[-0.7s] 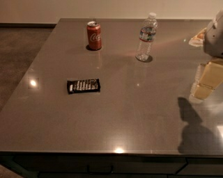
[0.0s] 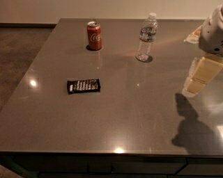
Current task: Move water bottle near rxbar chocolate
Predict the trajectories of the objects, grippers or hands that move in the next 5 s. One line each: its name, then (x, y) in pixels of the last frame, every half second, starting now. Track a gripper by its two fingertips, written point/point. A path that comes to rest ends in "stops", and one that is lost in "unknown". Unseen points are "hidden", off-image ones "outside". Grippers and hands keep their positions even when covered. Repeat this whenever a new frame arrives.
clear plastic water bottle: (147, 38) (147, 38) (147, 38) (147, 38) (147, 38) (147, 38) (147, 38) (145, 38) (144, 37) (134, 34) (121, 36)
robot gripper: (187, 95)/(186, 83) (167, 78)/(166, 71) (151, 65)/(151, 59) (141, 53)/(143, 49) (137, 45)/(140, 41) (135, 41)/(139, 36) (132, 40)/(136, 34) (135, 37)/(138, 32) (138, 35)/(140, 31) (128, 34)/(130, 29) (115, 37)/(118, 32)

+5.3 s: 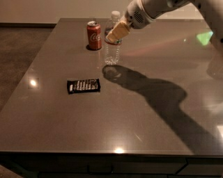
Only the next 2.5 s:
clear plastic water bottle: (113, 39) (105, 45) (101, 48) (99, 50) (98, 52) (97, 53)
robot gripper: (108, 40)/(110, 35) (99, 46)/(101, 41) (96, 49)/(98, 43) (93, 51)/(95, 46) (92, 53)/(94, 48) (91, 55)/(93, 49)

